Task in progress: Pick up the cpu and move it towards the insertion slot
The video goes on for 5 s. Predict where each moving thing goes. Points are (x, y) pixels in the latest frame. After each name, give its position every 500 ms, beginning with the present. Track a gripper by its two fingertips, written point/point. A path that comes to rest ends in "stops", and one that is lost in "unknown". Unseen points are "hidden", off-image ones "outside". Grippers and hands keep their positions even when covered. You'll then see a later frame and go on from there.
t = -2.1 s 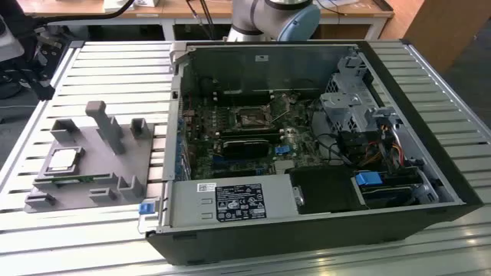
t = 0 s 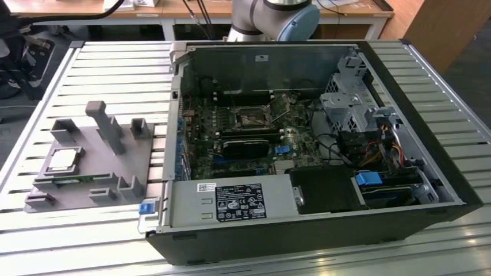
gripper: (38, 95)/(37, 95) (35, 95)/(35, 95) (33, 96)/(33, 96) (32, 96)/(32, 96) (31, 96)/(31, 96) (30, 96)/(30, 96) (29, 96)/(29, 96) (28, 96)/(28, 96) (27, 96)/(26, 96) (24, 96)/(24, 96) (21, 97)/(21, 97)

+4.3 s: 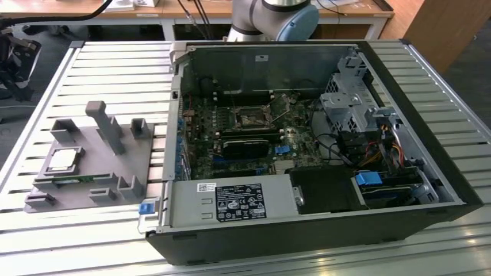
gripper: (25, 96)/(25, 96) (23, 96)/(22, 96) (19, 97)/(18, 97) (17, 98)/(16, 98) (17, 99)/(17, 100) (18, 102)/(18, 102) (25, 103)/(15, 104) (33, 104)/(8, 105) (37, 105)/(4, 107) stops

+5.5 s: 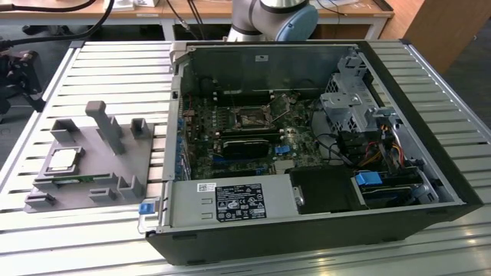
gripper: (39, 107)/(6, 109) (39, 108)/(6, 110) (39, 109)/(7, 111) (40, 110)/(7, 112) (40, 111)/(7, 113) (40, 112)/(8, 114) (40, 114)/(8, 116) (40, 116)/(8, 118) (41, 120)/(10, 122) (43, 122)/(11, 124) (44, 124)/(13, 126)

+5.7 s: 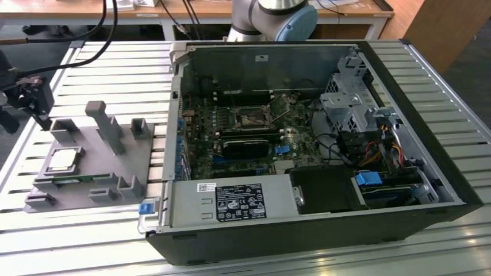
gripper: (46, 126)/(15, 128) (47, 128)/(17, 130) (51, 128)/(13, 131) (52, 131)/(14, 134) (53, 135)/(16, 138) (55, 137)/(17, 140) (55, 138)/(18, 141) (56, 139)/(19, 142) (57, 140)/(20, 143) (58, 141)/(22, 144) (59, 142)/(23, 145)

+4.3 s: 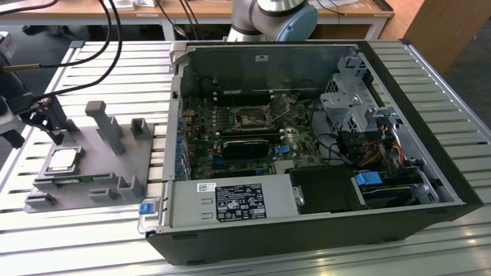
gripper: (58, 141)/(21, 143) (59, 142)/(22, 145) (60, 143)/(24, 146) (61, 144)/(25, 147) (62, 146)/(26, 149) (63, 148)/(28, 150) (66, 150)/(31, 153) (68, 150)/(34, 152) (70, 152)/(36, 155) (72, 154)/(39, 157) (74, 155)/(40, 158)

